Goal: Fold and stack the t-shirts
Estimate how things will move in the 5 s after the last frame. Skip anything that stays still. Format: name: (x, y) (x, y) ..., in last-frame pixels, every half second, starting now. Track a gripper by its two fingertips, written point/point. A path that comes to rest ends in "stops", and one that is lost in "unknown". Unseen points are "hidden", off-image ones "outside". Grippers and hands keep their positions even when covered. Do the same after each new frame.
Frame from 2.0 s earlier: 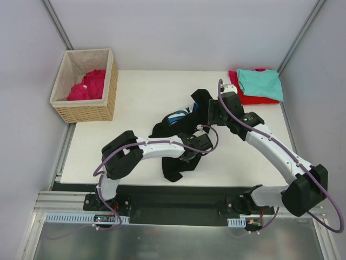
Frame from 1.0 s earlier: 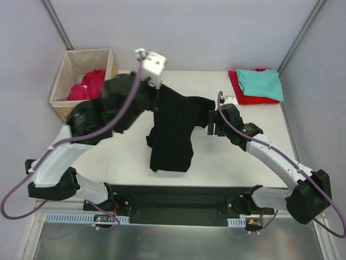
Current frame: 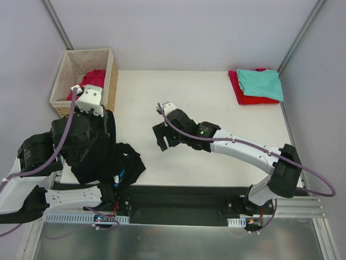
black t-shirt with daisy print: (105, 158) (105, 159) (104, 159) (104, 159) (104, 159) (104, 159) (104, 159) (106, 158) (128, 152) (162, 144) (193, 139)
robot's left gripper: (107, 111)/(107, 111) (99, 109)/(100, 109) (93, 109)/(94, 109) (91, 110)/(92, 110) (92, 110)/(92, 111) (91, 110)/(92, 110) (91, 111)/(92, 111) (90, 112)/(91, 112) (107, 95)/(108, 95) (98, 76)/(99, 77) (43, 102)/(43, 103)
robot's right gripper: (159, 142)/(173, 134) (138, 172)/(149, 162) (119, 170)/(130, 160) (122, 170)/(133, 161) (123, 166)/(133, 157) (123, 167)/(132, 160) (124, 166)/(128, 163) (130, 163)/(130, 163) (189, 89)/(189, 89) (255, 73)/(255, 73) (326, 89)/(326, 89)

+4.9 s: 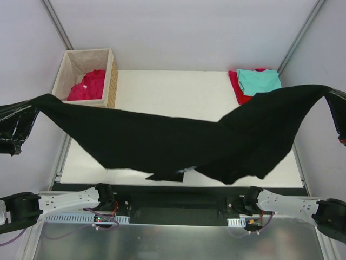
black t-shirt with daisy print: (192, 136) (194, 164) (192, 162) (184, 149) (186, 151) (186, 146) (182, 145) (176, 199) (193, 174) (184, 151) (176, 128)
robot's left gripper: (40, 99)/(40, 100) (65, 107)/(66, 108) (139, 104)/(140, 104) (120, 86)/(121, 86) (134, 90)/(134, 90) (138, 78)/(138, 78) (83, 110)/(84, 111) (32, 157)/(33, 159) (119, 85)/(120, 85) (139, 94)/(140, 94) (128, 69)/(129, 69)
robot's right gripper: (326, 87)/(326, 87) (342, 84)/(342, 84) (229, 88)/(229, 88) (224, 85)/(224, 85) (218, 83)/(218, 83) (227, 74)/(227, 74) (312, 115)/(312, 115) (345, 155)/(345, 155) (263, 75)/(263, 75) (216, 88)/(216, 88) (215, 66)/(215, 66)

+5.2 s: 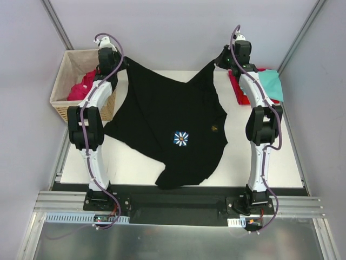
black t-shirt with daisy print: (173, 121) (173, 124) (173, 126) (173, 126) (173, 126) (172, 127) (172, 129) (172, 130) (172, 130) (172, 130) (174, 128)
robot's left gripper: (125, 59)/(125, 58) (117, 64)/(131, 57) (116, 66)/(132, 58) (127, 116)/(141, 108) (127, 128)/(141, 120) (119, 146)/(133, 135) (114, 157)/(128, 144) (115, 146)/(129, 134) (126, 143)/(139, 132) (128, 140)/(142, 130) (129, 139)/(142, 129)
robot's right gripper: (216, 61)/(216, 61) (207, 58)/(220, 62) (195, 73)/(210, 75) (194, 118)/(209, 118) (196, 115)/(211, 114) (196, 115)/(212, 115) (184, 114)/(199, 114) (152, 84)/(162, 86) (152, 99)/(161, 105) (158, 97)/(167, 104) (166, 92)/(174, 100)

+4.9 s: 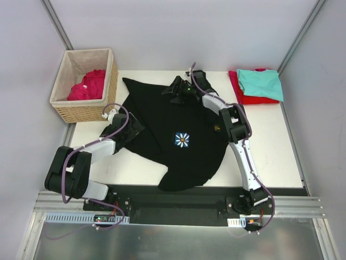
black t-shirt with daisy print: (174, 128) (177, 127) (178, 128) (178, 129) (178, 131) (181, 131) (188, 133) (188, 133) (188, 132) (189, 131) (189, 127)
robot's left gripper: (130, 137)/(143, 127) (126, 147)/(139, 136) (126, 152)/(139, 141) (128, 132)/(142, 122) (125, 139)/(140, 130) (123, 139)/(138, 129) (123, 140)/(138, 130) (124, 140)/(139, 130) (143, 128)/(158, 121) (150, 123)/(164, 116) (151, 115)/(165, 107)
robot's right gripper: (163, 94)/(171, 101) (173, 89)/(181, 98) (177, 92)/(186, 100) (182, 106)/(196, 106) (195, 148)/(209, 150) (204, 152)/(220, 155) (223, 147)/(239, 155) (216, 137)/(233, 143) (198, 125)/(213, 131) (198, 122)/(212, 128) (204, 103)/(217, 111)

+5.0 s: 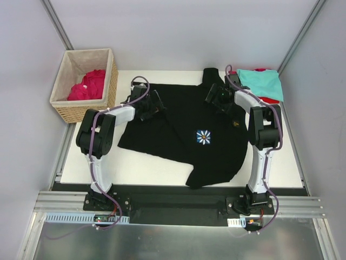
black t-shirt with daisy print: (189, 127) (186, 123) stops
robot's left gripper: (151, 115)/(165, 107) (144, 114)/(157, 105) (144, 114)/(157, 105) (146, 101)/(160, 96) (140, 149)/(153, 144) (140, 153)/(153, 148) stops
robot's right gripper: (204, 104)/(216, 112) (204, 100)/(217, 108) (203, 95)/(215, 103) (202, 109)/(218, 111) (218, 162)/(234, 166) (215, 176)/(231, 181) (207, 173)/(222, 177) (208, 169)/(222, 171) (214, 166)/(216, 166) (207, 154)/(217, 156) (203, 145)/(221, 147)

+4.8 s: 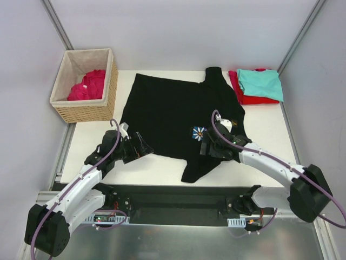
robot's right gripper: (203, 150)/(220, 153) (202, 148)/(221, 150) (201, 178)/(219, 177) (196, 186)/(214, 184) (189, 181)/(208, 179) (190, 170)/(209, 169) (189, 158)/(207, 158) (189, 153)/(208, 152) (205, 170)/(219, 169) (206, 168)/(214, 168) (204, 163)/(209, 164)

